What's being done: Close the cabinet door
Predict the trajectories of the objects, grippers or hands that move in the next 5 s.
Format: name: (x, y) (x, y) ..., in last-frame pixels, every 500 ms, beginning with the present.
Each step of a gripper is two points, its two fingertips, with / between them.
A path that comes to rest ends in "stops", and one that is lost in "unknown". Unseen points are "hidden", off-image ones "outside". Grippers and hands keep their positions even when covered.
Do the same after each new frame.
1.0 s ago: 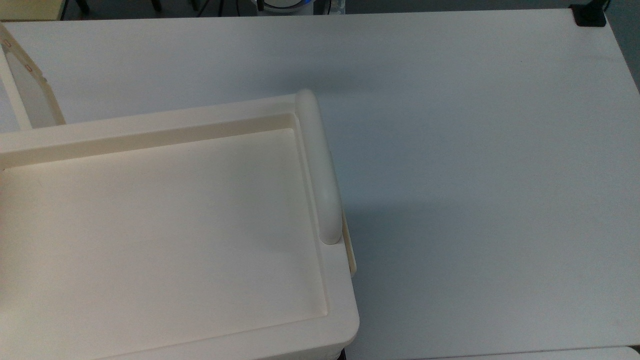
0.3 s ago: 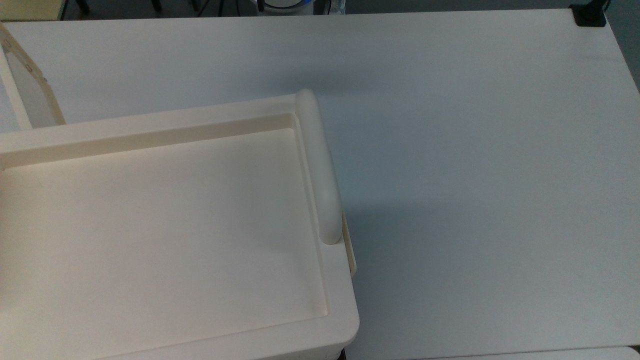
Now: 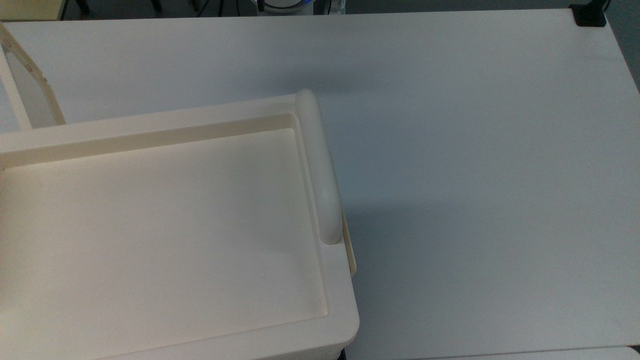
cream cabinet door: (35, 96) (35, 96) (35, 96) (35, 96) (35, 96) (35, 96) (35, 96) (53, 89) (96, 83) (142, 87) (160, 93)
gripper: (207, 14)/(266, 16) (187, 5)/(247, 6) outside outside outside outside outside outside (55, 84)/(55, 84) (94, 96)/(94, 96) (94, 127)/(94, 127)

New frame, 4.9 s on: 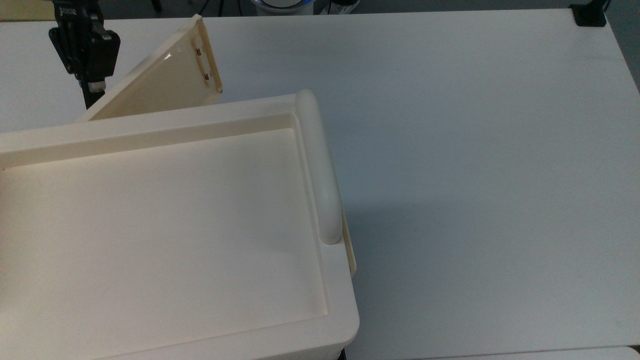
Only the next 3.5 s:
gripper: (94, 115)/(95, 115) (99, 152)/(99, 152) (100, 171)/(101, 171) (116, 172)/(116, 172) (153, 140)/(160, 141) (149, 42)/(193, 49) outside (185, 1)/(244, 4)

